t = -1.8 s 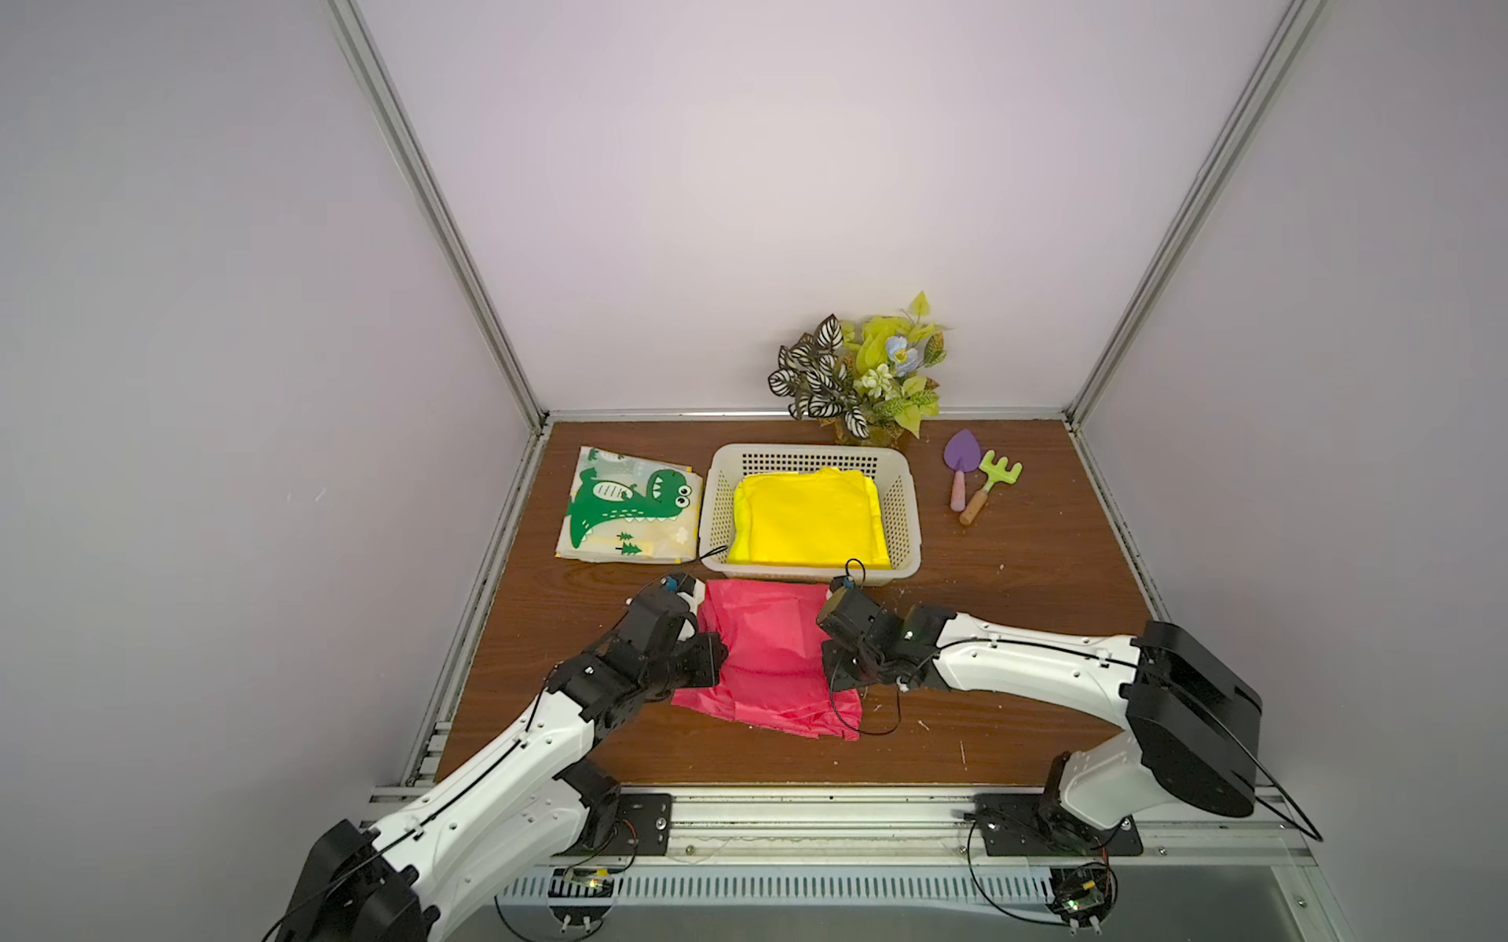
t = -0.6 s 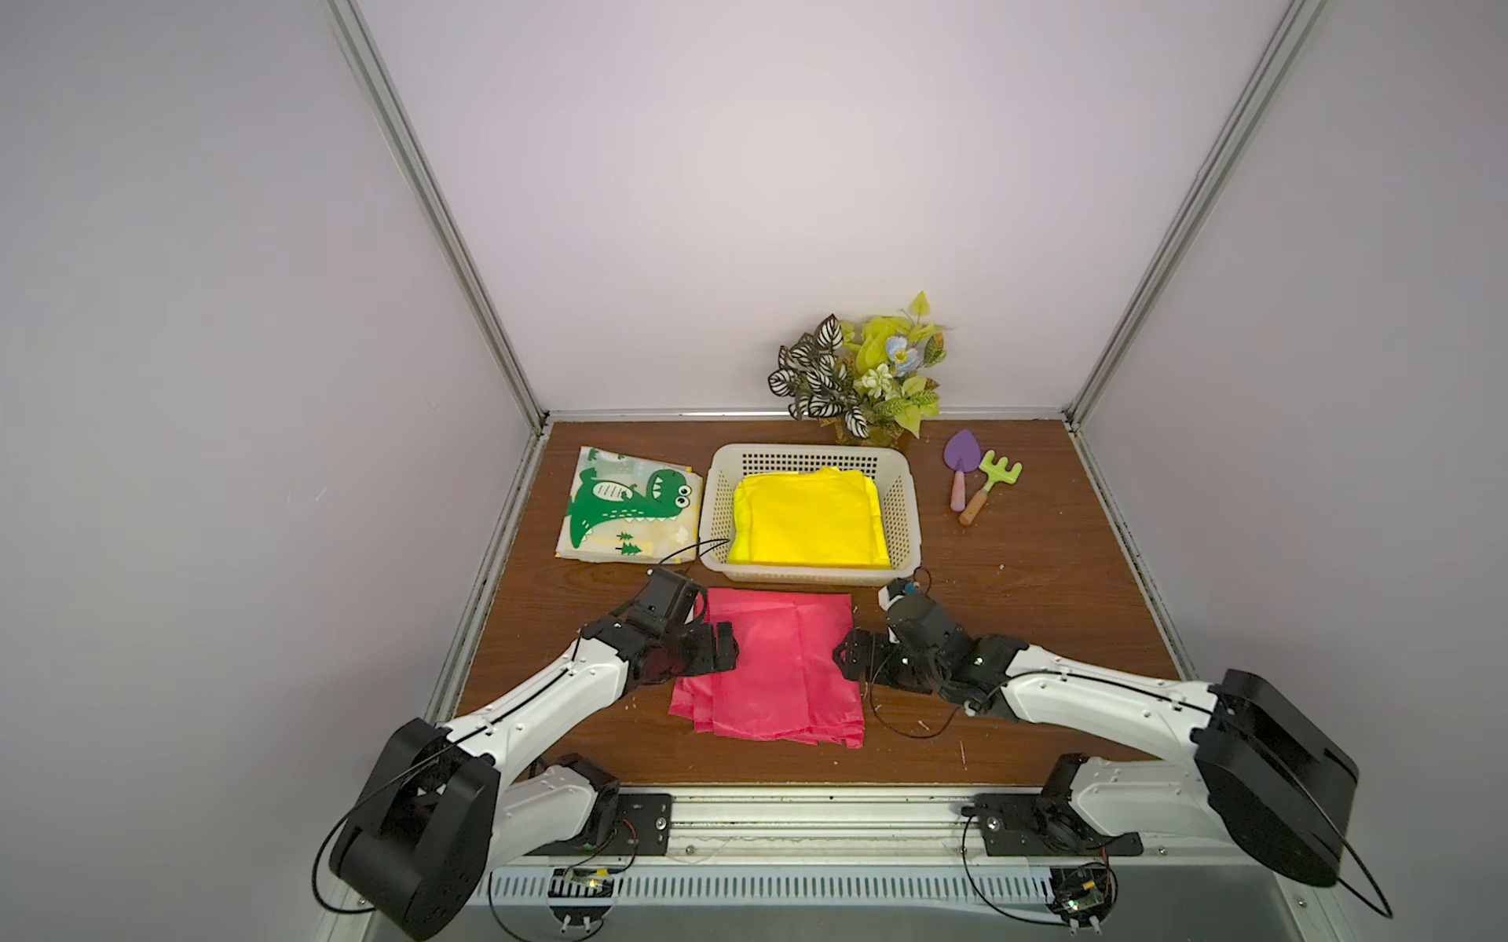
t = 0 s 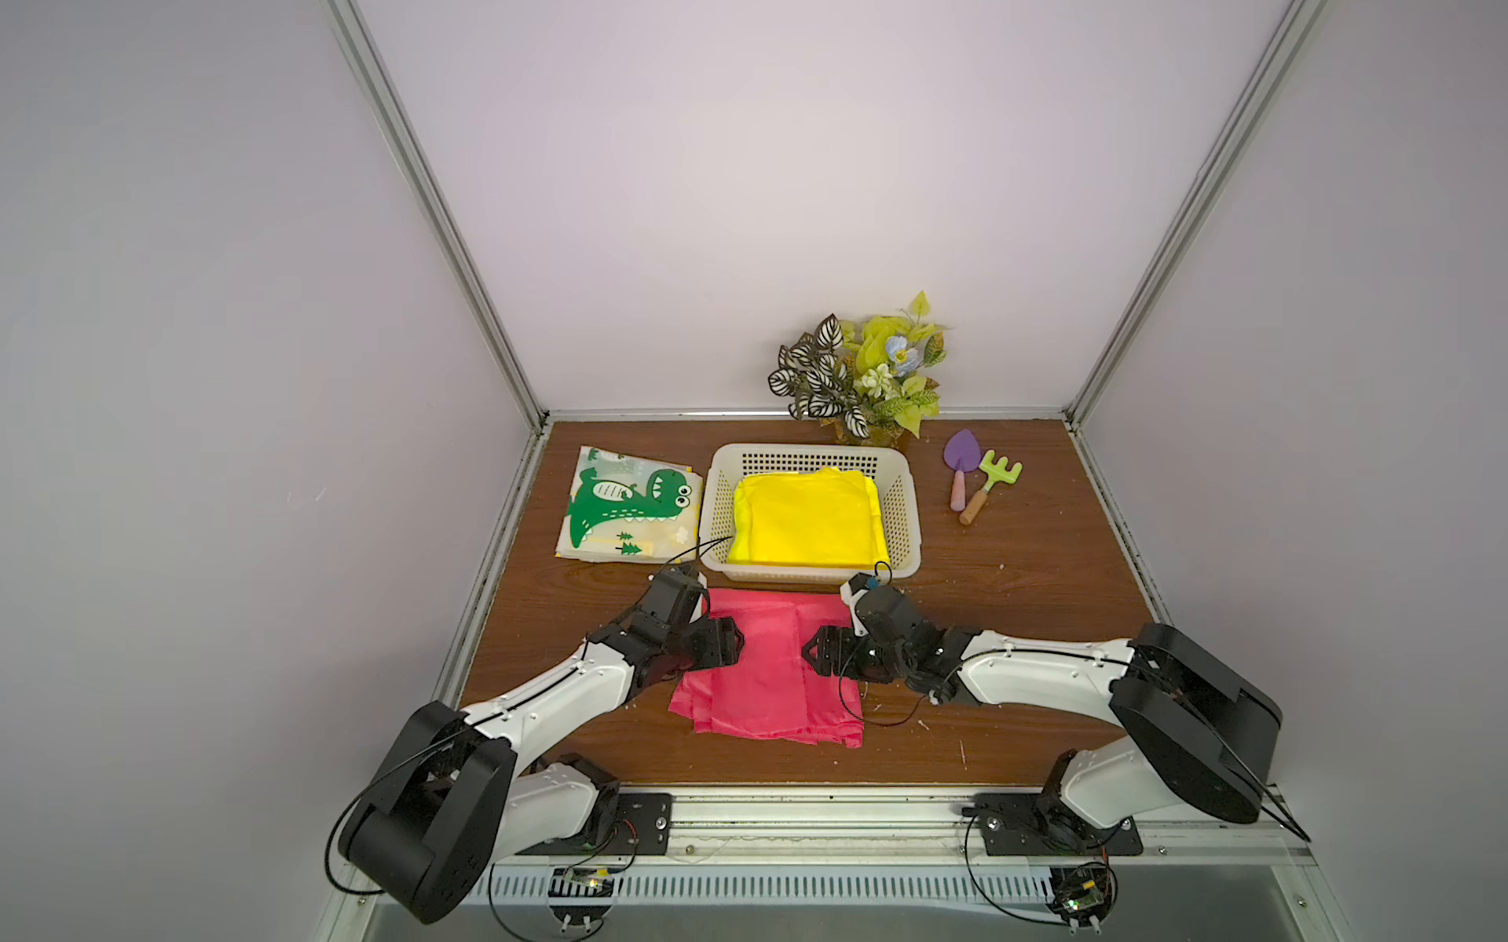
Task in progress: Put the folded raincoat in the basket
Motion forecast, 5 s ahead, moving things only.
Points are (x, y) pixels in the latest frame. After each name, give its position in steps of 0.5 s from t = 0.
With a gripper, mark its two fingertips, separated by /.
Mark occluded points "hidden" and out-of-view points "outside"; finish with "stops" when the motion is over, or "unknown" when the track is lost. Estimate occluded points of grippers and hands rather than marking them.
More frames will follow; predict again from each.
pink folded raincoat: (773, 666) (770, 674) (763, 652) (782, 560) (803, 506) stops
robot's left gripper: (704, 648)/(744, 641) (731, 657)/(732, 657) (723, 635)/(724, 635) (743, 542)/(744, 541) (766, 493)/(767, 492) (776, 487)/(779, 485) (743, 476)/(793, 463) (763, 460)/(794, 449) (776, 494)/(800, 482) (767, 513)/(804, 500) (705, 436)/(761, 428)
robot's right gripper: (802, 656)/(837, 661) (807, 661)/(809, 662) (802, 640)/(805, 640) (820, 547)/(822, 548) (835, 491)/(837, 491) (839, 490)/(848, 493) (838, 472)/(865, 482) (854, 474)/(871, 482) (838, 511)/(846, 515) (837, 524)/(849, 529) (823, 474)/(847, 482)

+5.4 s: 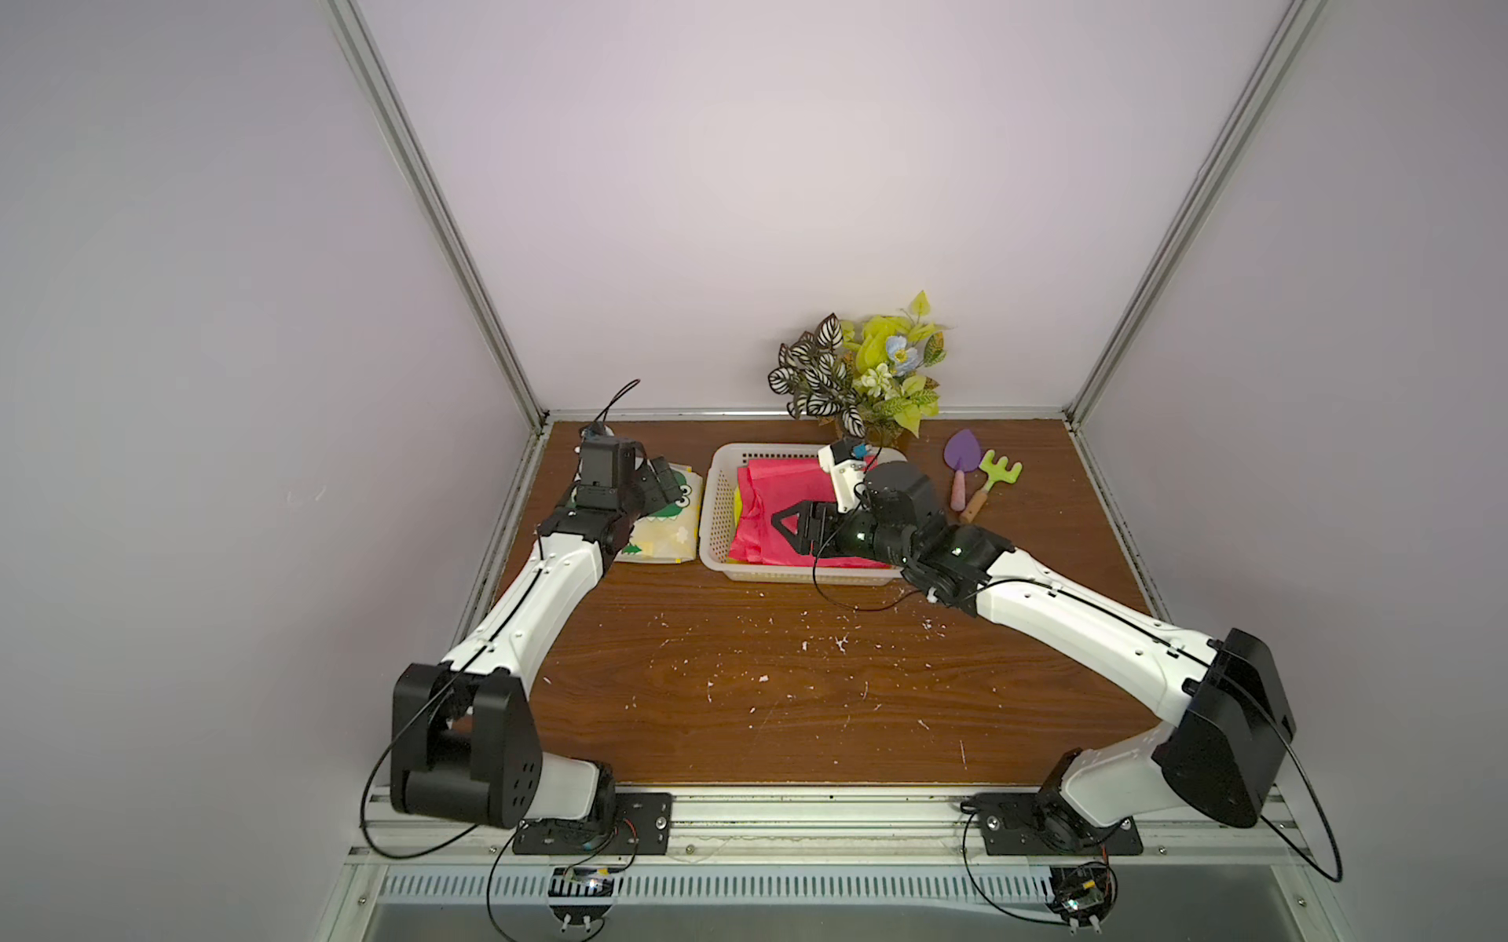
dinosaur-print folded raincoat: (632, 509) (633, 511) (630, 539) (627, 596) (627, 609) (627, 610) (627, 610) (623, 608) (620, 608) (648, 616) (679, 639)
robot's left gripper: (614, 496)/(667, 472) (620, 510)/(666, 485) (623, 565)/(670, 540) (612, 639)/(662, 607) (622, 671)/(672, 633) (603, 581)/(659, 553) (575, 597)/(634, 566) (569, 602)/(629, 570) (568, 604)/(628, 572) (559, 607)/(620, 572) (571, 616)/(630, 582)
robot's right gripper: (774, 518)/(799, 518) (762, 570)/(789, 567) (753, 572)/(781, 568) (744, 584)/(772, 579) (742, 598)/(772, 593) (711, 624)/(745, 621) (694, 643)/(730, 645) (665, 640)/(699, 645) (658, 640)/(678, 643) (708, 652)/(709, 652) (747, 670)/(747, 670)

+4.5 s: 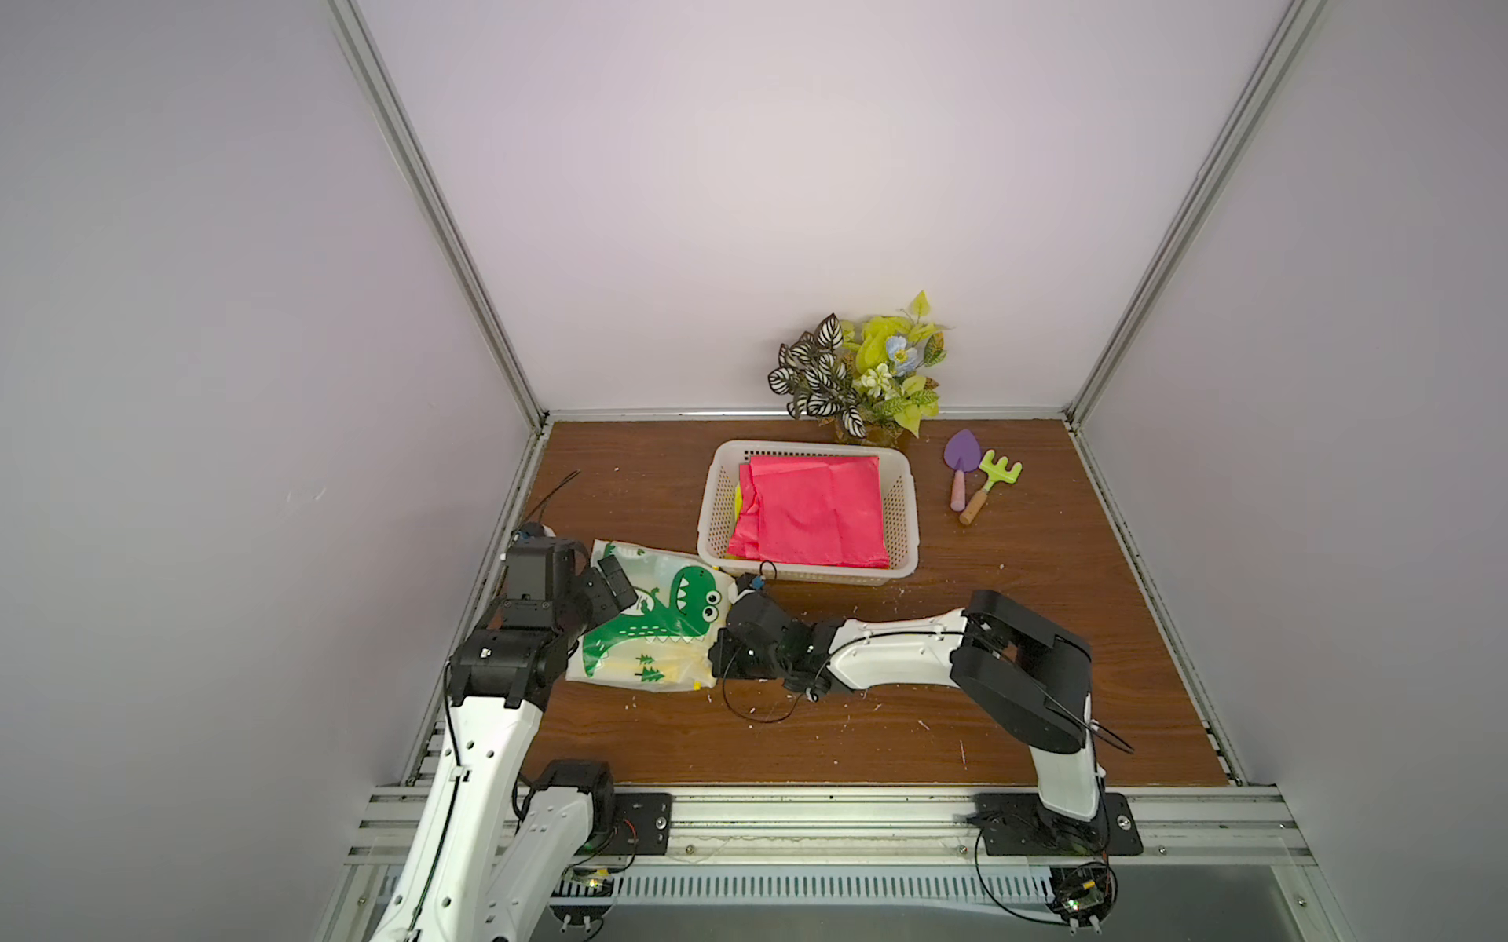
dinosaur-print folded raincoat: (650, 617) (681, 641) (733, 655) (771, 653) (773, 654) (773, 655) (773, 655) (768, 653) (766, 644) (769, 619) (781, 570)
robot's left gripper: (559, 607)/(620, 572) (572, 617)/(631, 584) (631, 640)/(686, 615) (673, 650)/(726, 632) (695, 663)/(731, 653) (703, 662)/(730, 654) (707, 662)/(732, 655) (721, 658)/(723, 658) (714, 648)/(716, 647) (709, 628)/(711, 627) (725, 563)/(728, 562)
robot's right gripper: (711, 653)/(712, 653) (750, 671)/(750, 671) (801, 688)/(802, 689) (846, 686)/(846, 686) (837, 686)/(850, 687) (837, 653)/(872, 660) (822, 655)/(853, 661) (822, 652)/(826, 653) (819, 648)/(823, 649) (817, 636)/(821, 636) (837, 582)/(840, 583)

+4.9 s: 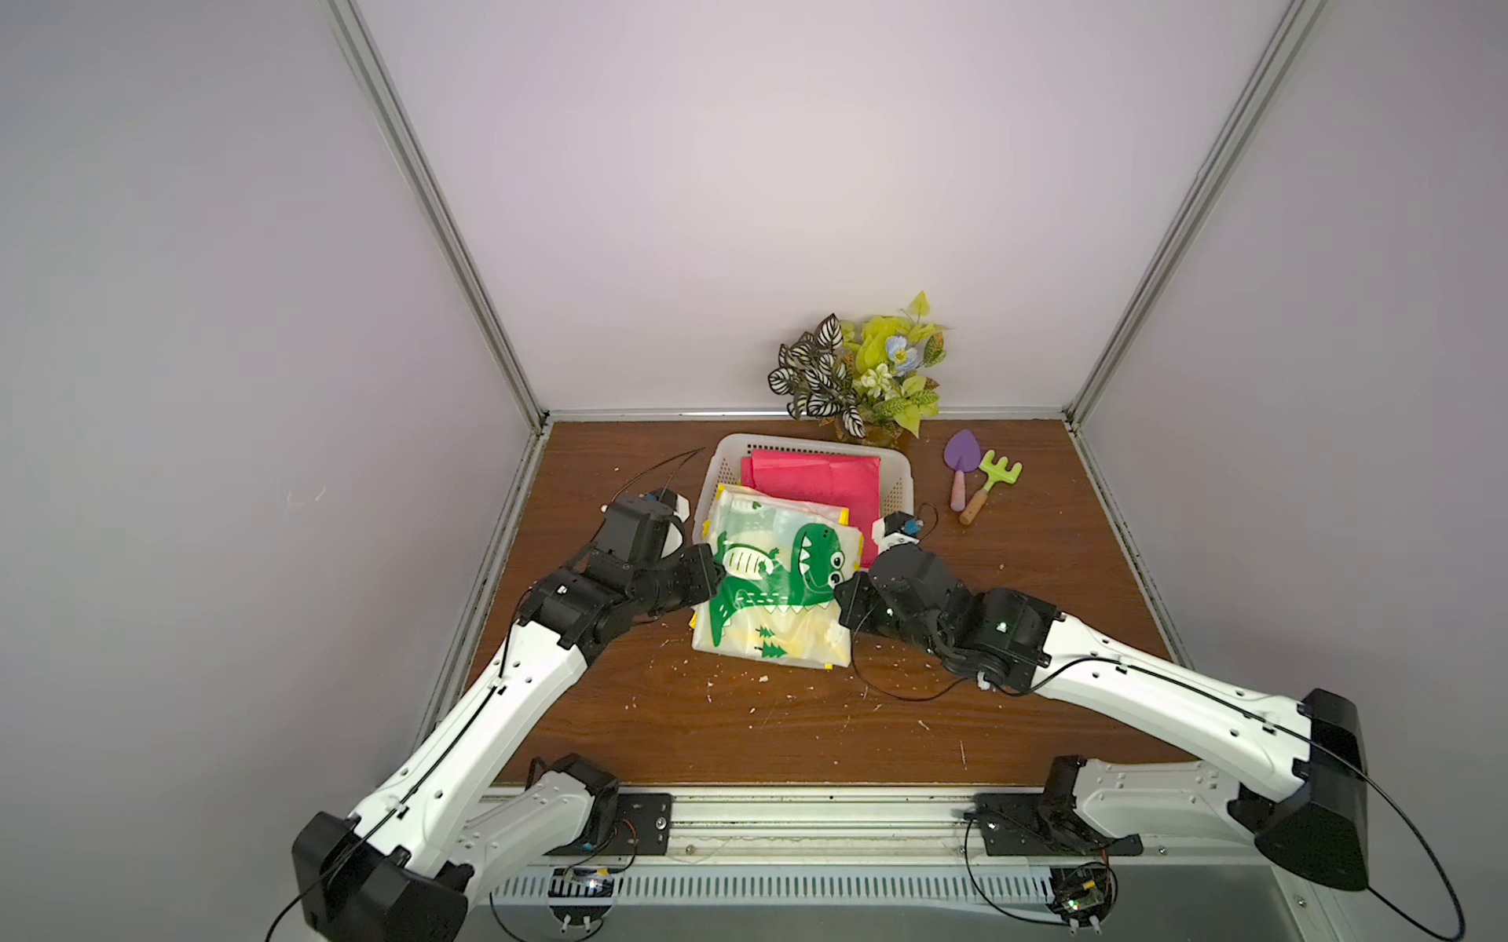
dinosaur-print folded raincoat: (778, 577) (806, 527) (813, 506) stops
robot's left gripper: (722, 572)/(724, 572) (755, 511)/(757, 510) (765, 502)/(766, 501) (757, 498)/(771, 494) (747, 438)/(796, 425) (762, 454)/(795, 443) (764, 493)/(794, 481) (745, 471)/(794, 461) (652, 472)/(709, 453) (600, 529)/(661, 513) (575, 546)/(634, 526)
robot's right gripper: (833, 592)/(837, 593) (858, 529)/(861, 530) (863, 510)/(865, 511) (859, 507)/(862, 508) (858, 483)/(875, 492) (851, 471)/(861, 478) (847, 510)/(858, 518) (842, 492)/(868, 505) (918, 484)/(970, 499) (987, 533)/(1050, 548) (1008, 555)/(1070, 573)

